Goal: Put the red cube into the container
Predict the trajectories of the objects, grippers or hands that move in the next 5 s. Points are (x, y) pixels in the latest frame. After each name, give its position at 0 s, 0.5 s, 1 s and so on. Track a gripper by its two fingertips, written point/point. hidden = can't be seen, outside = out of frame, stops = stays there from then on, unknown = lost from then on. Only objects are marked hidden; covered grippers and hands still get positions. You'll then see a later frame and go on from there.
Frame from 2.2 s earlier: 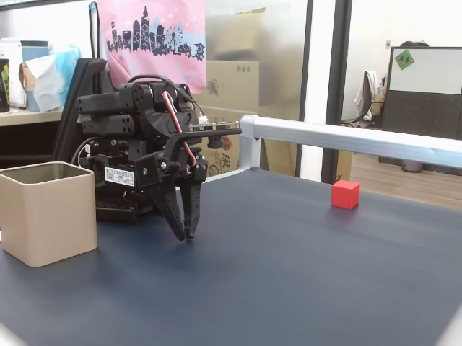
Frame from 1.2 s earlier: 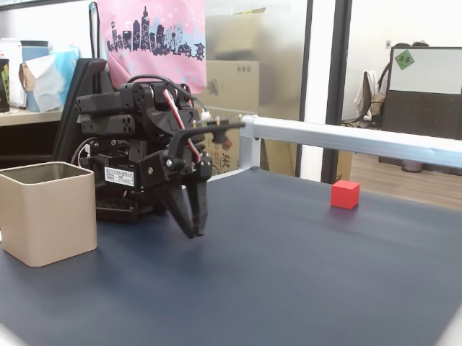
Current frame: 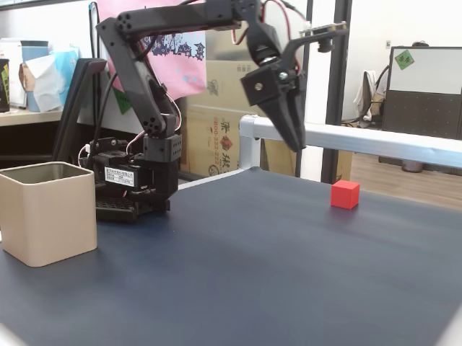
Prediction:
red cube: (345, 195) (345, 195) (345, 195) (345, 195) (345, 195) (345, 195) (345, 195) (344, 195) (342, 196) (309, 176) (269, 151)
black robot gripper: (297, 151)/(302, 148) (315, 156)/(323, 145) (333, 161)/(344, 143) (339, 172)/(354, 150) (339, 186)/(356, 165) (338, 200)/(358, 179) (338, 203)/(359, 182) (337, 204)/(351, 194) (337, 204)/(346, 198) (299, 186)/(319, 177) (252, 162)/(285, 150)

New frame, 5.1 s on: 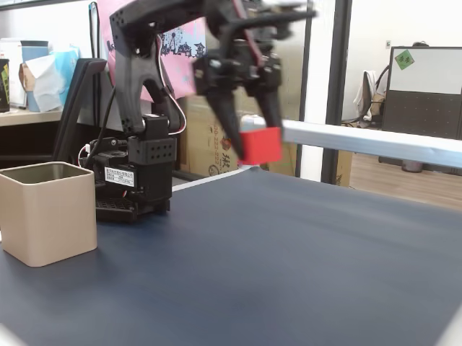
red cube: (261, 146) (147, 141) (67, 140) (53, 151) (44, 159) (41, 161) hidden hidden hidden hidden hidden
black robot gripper: (243, 158)/(278, 144) (129, 152)/(168, 149) (50, 151)/(90, 154) (38, 160)/(73, 166) (31, 166)/(64, 173) (28, 168)/(60, 176) (26, 161)/(84, 163) (23, 156)/(104, 152) (20, 158)/(94, 152) (37, 156)/(72, 164) (132, 150)/(147, 150)

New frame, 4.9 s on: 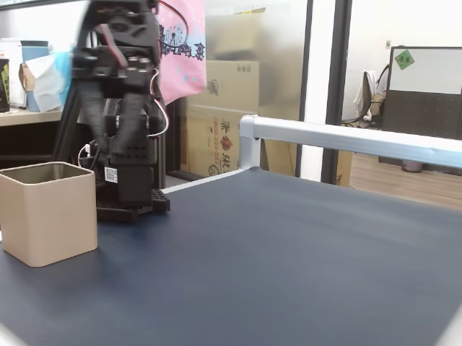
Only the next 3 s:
black robot gripper: (103, 150)/(119, 152) (203, 183)/(213, 181) (208, 218)/(217, 215) (196, 236)/(204, 234) (186, 238)/(194, 236) stops

